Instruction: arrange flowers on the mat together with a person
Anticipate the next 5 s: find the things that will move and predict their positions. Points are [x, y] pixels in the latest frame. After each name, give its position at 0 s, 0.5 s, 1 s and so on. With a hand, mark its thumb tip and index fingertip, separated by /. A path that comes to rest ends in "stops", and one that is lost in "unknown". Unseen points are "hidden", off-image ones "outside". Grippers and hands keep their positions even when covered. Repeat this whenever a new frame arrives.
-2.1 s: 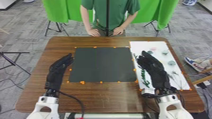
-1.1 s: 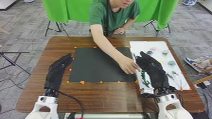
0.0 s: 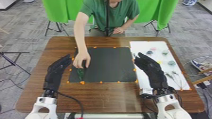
thin branching sprig with tufts: [175, 79] [175, 79] [175, 79] [175, 79] [175, 79] [175, 79] [175, 79] [175, 79] [170, 76] [138, 69] [106, 63]
left robot hand: [69, 55]/[72, 59] [68, 55]/[71, 59] [67, 55]/[70, 59] [67, 54]/[70, 59] [66, 55]/[69, 59] [65, 56]/[68, 60] [66, 56]/[68, 60] [66, 56]/[68, 61] [65, 57]/[68, 61] [63, 58]/[66, 62] [62, 59]/[64, 63]
right robot hand: [139, 53]/[135, 58] [139, 52]/[135, 57] [140, 52]/[135, 57] [154, 52]/[158, 47] [168, 58]/[176, 51] [179, 67]/[187, 63] [175, 77]/[184, 72] [176, 77]/[182, 74] [171, 72]/[175, 71] [139, 67]/[144, 66] [108, 61]/[112, 60]
human hand on the left: [87, 67]/[81, 68] [87, 66]/[84, 70] [90, 28]/[88, 32] [96, 28]/[97, 32] [99, 28]/[100, 32] stops

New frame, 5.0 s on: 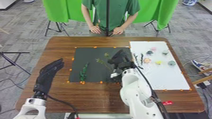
thin branching sprig with tufts: [106, 63] [103, 69] [99, 69] [98, 71] [97, 74] [96, 76] stops
left robot hand: [62, 59]/[64, 63] [63, 59]/[64, 63] [64, 59]/[66, 63] [64, 59]/[66, 63] [64, 59]/[65, 63] [64, 59]/[65, 63] [64, 59]/[65, 63] [65, 59]/[66, 63] [66, 59]/[68, 63] [67, 59]/[68, 63] [69, 58]/[70, 63]
right robot hand: [108, 61]/[112, 60] [103, 68]/[107, 66] [99, 67]/[103, 66] [100, 69]/[104, 66] [104, 70]/[106, 65] [106, 74]/[107, 68] [103, 90]/[104, 85] [99, 86]/[100, 81] [98, 83]/[98, 77] [97, 82]/[96, 76] [112, 47]/[110, 53]

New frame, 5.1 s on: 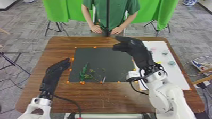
dark forked sprig: hidden [138, 61] hidden hidden hidden [118, 71] stops
left robot hand: [69, 58]/[71, 62] [70, 55]/[72, 60] [75, 55]/[77, 59] [75, 55]/[77, 59] [74, 55]/[76, 59] [73, 55]/[75, 59] [72, 55]/[74, 59] [72, 55]/[74, 59] [71, 55]/[73, 59] stops
right robot hand: [115, 38]/[113, 47] [137, 46]/[132, 52] [139, 49]/[134, 54] [139, 49]/[134, 54] [139, 50]/[135, 55] [139, 51]/[135, 56] [142, 52]/[140, 52] [144, 53]/[147, 46] [146, 57]/[147, 51] [147, 60]/[147, 56] [147, 62]/[147, 58]
human hand on the left: [100, 28]/[102, 32] [92, 33]/[90, 38] [129, 51]/[127, 56] [129, 52]/[128, 57] [117, 49]/[116, 53] [105, 46]/[105, 49] [101, 38]/[101, 42] [99, 29]/[99, 34] stops

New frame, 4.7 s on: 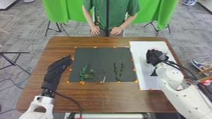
peach flower: [148, 61] hidden hidden hidden hidden hidden [79, 65] stops
left robot hand: [71, 56]/[73, 60] [69, 56]/[71, 60] [48, 52]/[52, 57] [49, 53]/[52, 57] [49, 54]/[53, 58] [49, 54]/[53, 58] [50, 54]/[54, 59] [52, 57]/[56, 61] [64, 59]/[65, 62] [67, 57]/[69, 61] [70, 55]/[72, 60]
right robot hand: [148, 62]/[147, 58] [147, 63]/[146, 59] [125, 45]/[123, 41] [107, 51]/[105, 47] [89, 58]/[86, 54] [76, 64]/[72, 59] [80, 60]/[75, 54] [102, 27]/[99, 23] [170, 15]/[162, 22] [164, 30]/[157, 37] [158, 45]/[152, 51]
human hand on the left: [99, 29]/[99, 34] [99, 29]/[99, 34] [99, 29]/[99, 34] [99, 29]/[99, 34] [99, 29]/[98, 34] [99, 29]/[98, 34] [99, 29]/[98, 34] outside [102, 31]/[102, 36] [125, 43]/[125, 47] [147, 55]/[148, 59]

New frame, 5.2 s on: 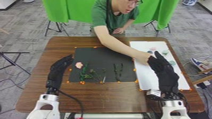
light blue flower: [172, 63] [172, 63] hidden hidden [172, 63] [172, 63] hidden hidden [131, 44] [114, 50] hidden
left robot hand: [72, 55]/[74, 59] [70, 55]/[72, 59] [69, 55]/[71, 59] [69, 56]/[71, 60] [67, 57]/[68, 60] [68, 57]/[70, 61] [68, 58]/[69, 62] [61, 58]/[64, 62] [52, 59]/[55, 63] [52, 59]/[56, 63] [56, 59]/[59, 63]
right robot hand: [156, 52]/[150, 57] [152, 50]/[147, 56] [158, 46]/[153, 52] [163, 42]/[158, 47] [167, 46]/[170, 38] [165, 56]/[171, 50] [167, 63]/[172, 57] [155, 59]/[158, 54] [134, 48]/[135, 43] [105, 60]/[103, 55] [93, 73]/[89, 68]
human hand on the left: [156, 60]/[157, 63] [100, 42]/[100, 45] [100, 36]/[99, 39] [99, 30]/[98, 33] [98, 28]/[97, 30] [100, 27]/[99, 30] [101, 28]/[100, 31] [100, 28]/[99, 31] stops

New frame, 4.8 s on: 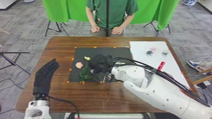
dark blue flower: [150, 53] [150, 53] [150, 53] hidden hidden [150, 53] [150, 53] [136, 57] [119, 63] [102, 68] [98, 69]
left robot hand: [55, 59]/[58, 63] [57, 58]/[60, 62] [57, 59]/[60, 62] [57, 58]/[60, 62] [58, 58]/[61, 62] [66, 57]/[69, 61] [71, 56]/[74, 61] [71, 57]/[73, 61] [69, 57]/[72, 62] [68, 58]/[70, 62] [67, 58]/[69, 62]
right robot hand: [93, 72]/[90, 67] [92, 74]/[88, 69] [93, 75]/[85, 69] [113, 52]/[108, 47] [134, 30]/[130, 25] [153, 43]/[146, 47] [160, 50]/[152, 55] [161, 50]/[154, 56] [161, 51]/[154, 57] [161, 52]/[155, 57] [160, 50]/[159, 47]
human hand on the left: [99, 28]/[98, 31] [99, 28]/[98, 31] [99, 28]/[98, 31] [99, 28]/[97, 31] [98, 28]/[97, 31] [96, 35]/[95, 39] [142, 47]/[141, 51] [138, 44]/[136, 49] [118, 37]/[117, 42] [98, 30]/[97, 35] [97, 28]/[97, 33]

